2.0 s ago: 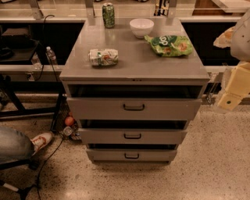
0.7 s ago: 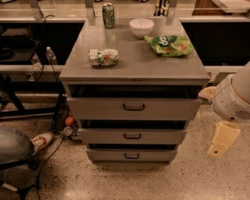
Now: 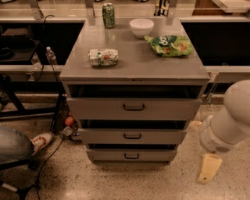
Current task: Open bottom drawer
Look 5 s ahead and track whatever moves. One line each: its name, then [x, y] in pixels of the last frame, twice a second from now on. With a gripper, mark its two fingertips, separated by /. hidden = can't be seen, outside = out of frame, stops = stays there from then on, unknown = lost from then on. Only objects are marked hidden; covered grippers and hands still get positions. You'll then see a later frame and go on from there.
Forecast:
robot gripper with yellow fingers: [190, 124]/[200, 182] [186, 148]/[195, 198] [179, 157]/[189, 198] [172, 157]/[181, 198] [162, 156]/[170, 195] [157, 159]/[164, 195] [154, 158]/[161, 191] [156, 156]/[164, 188] [159, 154]/[166, 186] [159, 153]/[165, 185] [157, 152]/[162, 184]

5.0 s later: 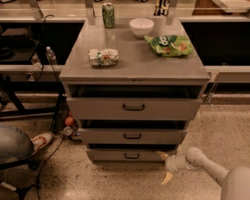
robot gripper with yellow fingers: [157, 152]/[162, 184] [154, 151]/[159, 183] [151, 149]/[157, 180] [148, 147]/[154, 178] [148, 145]/[153, 174] [151, 144]/[153, 171] [150, 144]/[151, 165] [149, 147]/[150, 159] stops

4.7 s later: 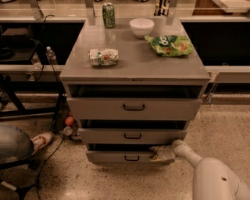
robot gripper with yellow fingers: [150, 148]/[151, 159] [150, 148]/[151, 161] [150, 147]/[152, 162] [151, 146]/[153, 165] [154, 143]/[155, 171] [155, 146]/[156, 169] [157, 149]/[157, 167] [157, 151]/[157, 165] [157, 151]/[157, 163] stops

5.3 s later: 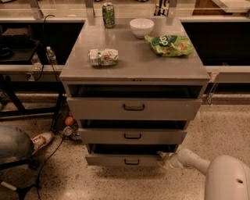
gray drawer with black handle: [132, 156] [131, 157] [131, 157] [131, 157] [131, 157] [131, 159] [131, 159] [131, 160] [131, 161] [131, 163] [131, 164]
robot gripper with yellow fingers: [157, 152]/[157, 162] [158, 153]/[159, 171] [158, 152]/[161, 175] [159, 151]/[162, 177] [159, 153]/[161, 173] [159, 157]/[160, 171] [159, 159]/[160, 170] [160, 160]/[161, 172] [161, 163]/[162, 175] [162, 165]/[163, 178] [163, 168]/[163, 181]

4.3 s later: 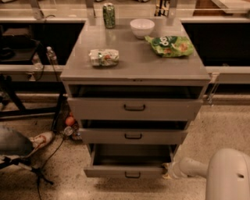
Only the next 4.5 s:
gray drawer with black handle: [131, 162] [131, 164] [131, 165] [130, 166] [130, 168] [130, 169] [130, 171] stops
robot gripper with yellow fingers: [162, 164]/[163, 177] [163, 167]/[163, 180] [163, 170]/[164, 183] [164, 172]/[164, 185] [164, 176]/[164, 189] [165, 179]/[165, 192] [165, 182]/[166, 196] [166, 185]/[166, 198] [167, 181]/[168, 198] [169, 175]/[172, 198]

